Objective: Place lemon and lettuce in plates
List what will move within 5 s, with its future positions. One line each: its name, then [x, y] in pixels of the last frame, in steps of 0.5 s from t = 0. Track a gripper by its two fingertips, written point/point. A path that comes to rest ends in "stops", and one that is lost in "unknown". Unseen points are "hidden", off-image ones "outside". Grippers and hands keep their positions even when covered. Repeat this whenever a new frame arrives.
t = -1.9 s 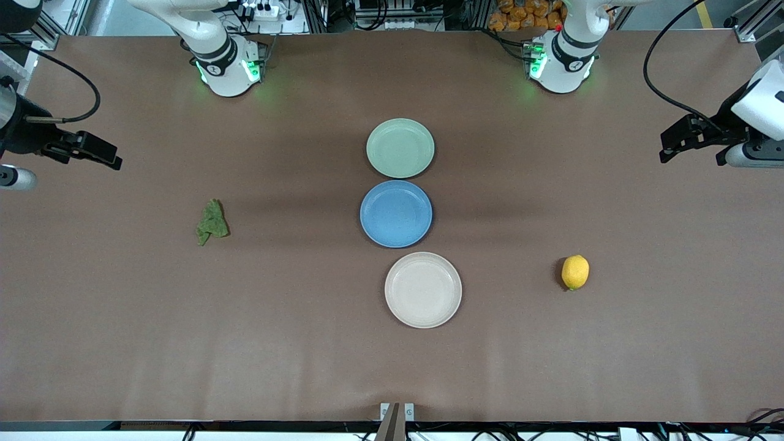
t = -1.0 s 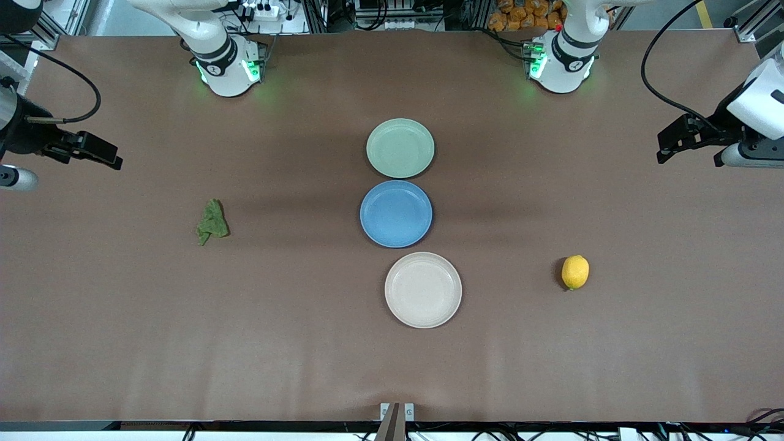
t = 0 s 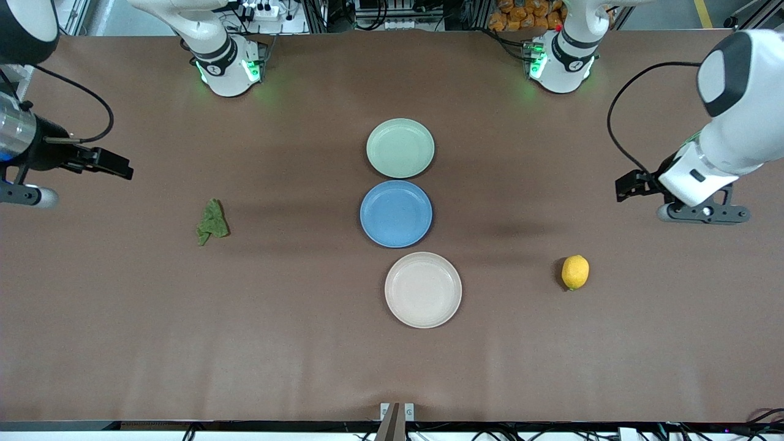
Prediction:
yellow lemon: [575, 272] [575, 272] [575, 272] [575, 272] [575, 272] [575, 272] [575, 272] [572, 275] [562, 285] [541, 289] [508, 280]
robot's left gripper: [620, 199]/[663, 201] [593, 216]/[632, 219] [579, 234]/[617, 239] [569, 247]/[604, 256] [565, 257]/[599, 266] [561, 264]/[595, 273] [559, 263]/[588, 271] [564, 268]/[586, 274] [552, 279]/[575, 284] [529, 281]/[553, 283] [491, 272]/[515, 269]
robot's right gripper: [85, 169]/[130, 174] [82, 184]/[126, 187] [99, 203]/[140, 206] [121, 215]/[159, 218] [139, 226]/[174, 229] [157, 232]/[189, 235] [174, 230]/[205, 232] [188, 227]/[217, 229] [201, 226]/[230, 228] [209, 227]/[224, 228] [216, 225]/[218, 225]

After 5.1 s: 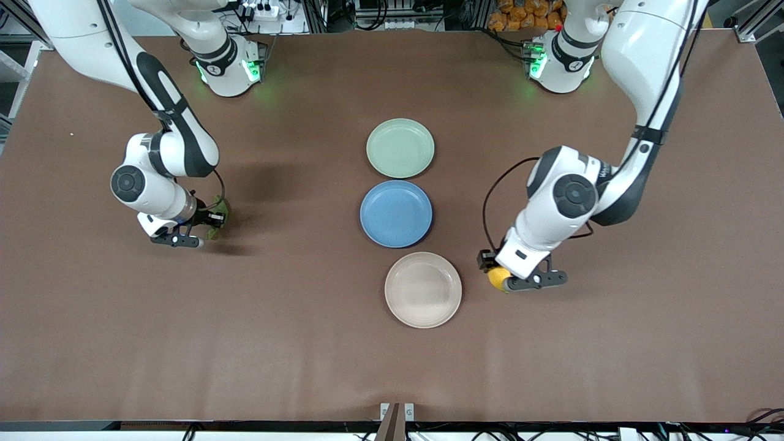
yellow lemon: [502, 278] [479, 279] [457, 280] [434, 280] stops
green lettuce leaf: [213, 219] [240, 206] [266, 194] [292, 181] [332, 166] [369, 154] [384, 155] stops
robot's left gripper: [485, 269]/[508, 267] [444, 259]/[466, 254] [426, 275]/[446, 269] [421, 282]/[449, 272] [450, 298]/[479, 283] [481, 302]/[508, 285] [536, 291]/[569, 277] [551, 275]/[587, 268] [560, 256]/[593, 246] [541, 233]/[574, 223] [539, 209]/[573, 200]
robot's right gripper: [216, 223]/[217, 224] [211, 213]/[213, 214] [239, 205]/[241, 205] [291, 189]/[293, 190] [331, 169]/[333, 169] [369, 162]/[371, 162] [382, 160]/[384, 160] [386, 156]/[396, 160] [369, 155]/[399, 165] [346, 166]/[377, 177] [303, 181]/[337, 191]

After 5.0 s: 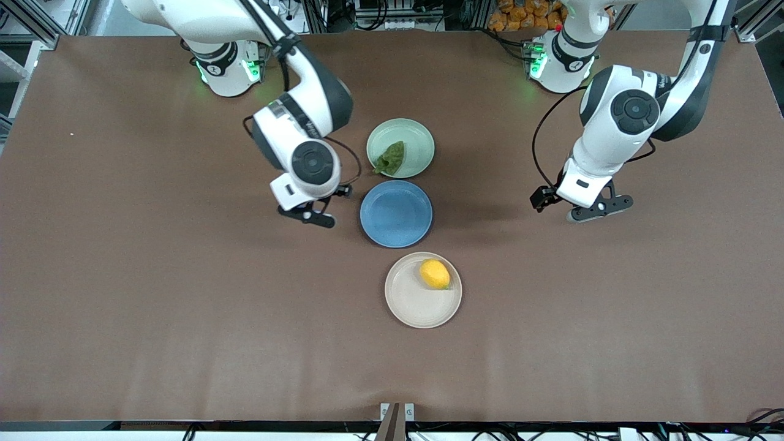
robot's left gripper: [539, 210]/[573, 201] [560, 227]/[597, 218] [578, 225]/[620, 219] [631, 203]/[676, 199] [626, 183]/[674, 182] [606, 161]/[657, 168] [605, 158]/[657, 165] [605, 159]/[657, 164] [607, 153]/[660, 161] stops
robot's right gripper: [305, 180]/[339, 190] [252, 190]/[289, 197] [205, 198]/[244, 203] [159, 201]/[201, 210] [133, 187]/[178, 192] [112, 154]/[160, 159] [104, 147]/[153, 151] [80, 149]/[126, 154] [83, 149]/[129, 154] [75, 150]/[121, 156] [74, 152]/[120, 157]

